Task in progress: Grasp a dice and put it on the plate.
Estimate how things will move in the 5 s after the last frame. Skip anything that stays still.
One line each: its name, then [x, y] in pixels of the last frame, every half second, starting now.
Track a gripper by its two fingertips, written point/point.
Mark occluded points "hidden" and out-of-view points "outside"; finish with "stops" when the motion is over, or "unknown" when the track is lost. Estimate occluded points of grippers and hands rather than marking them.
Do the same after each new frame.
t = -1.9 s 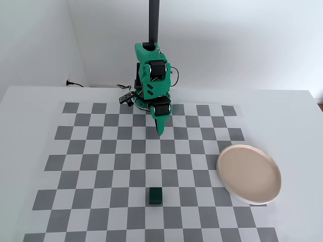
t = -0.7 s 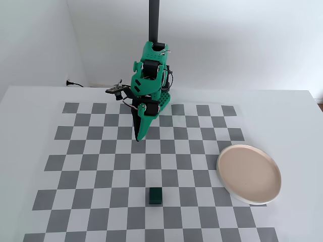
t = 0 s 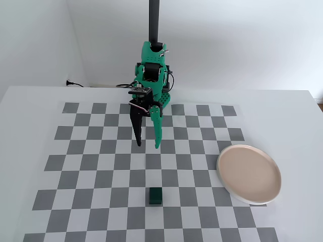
dark green cube: [155, 196] [155, 196] [155, 196] [155, 196] [155, 196] [155, 196] [154, 196] [174, 194] [210, 191] [243, 161] [257, 160]
gripper: [140, 148]/[155, 150] [142, 152]/[159, 154] [143, 165]/[163, 167] [153, 177]/[175, 177] [151, 197]/[174, 197] [149, 202]/[173, 202] [149, 204]/[159, 204] [166, 203]/[176, 202] [205, 202]/[215, 199] [247, 172]/[256, 167] [257, 167]/[265, 161]

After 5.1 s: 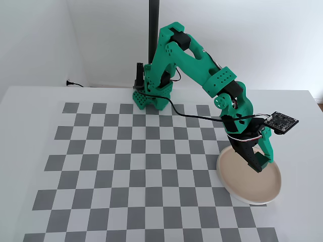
dark green cube: [259, 161] [257, 171] [261, 191] stops
gripper: [260, 170]/[269, 163] [260, 180]/[268, 174] [257, 179]/[274, 168] [255, 178]/[256, 177] [231, 185]/[231, 185] [208, 181]/[208, 181] [199, 171]/[199, 171] [188, 165]/[188, 165] [175, 167]/[175, 167] [173, 160]/[173, 160] [174, 150]/[174, 150]

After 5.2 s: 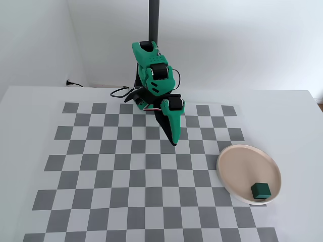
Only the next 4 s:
gripper: [175, 146]/[175, 146] [167, 147]/[167, 147] [159, 145]/[159, 145] stops

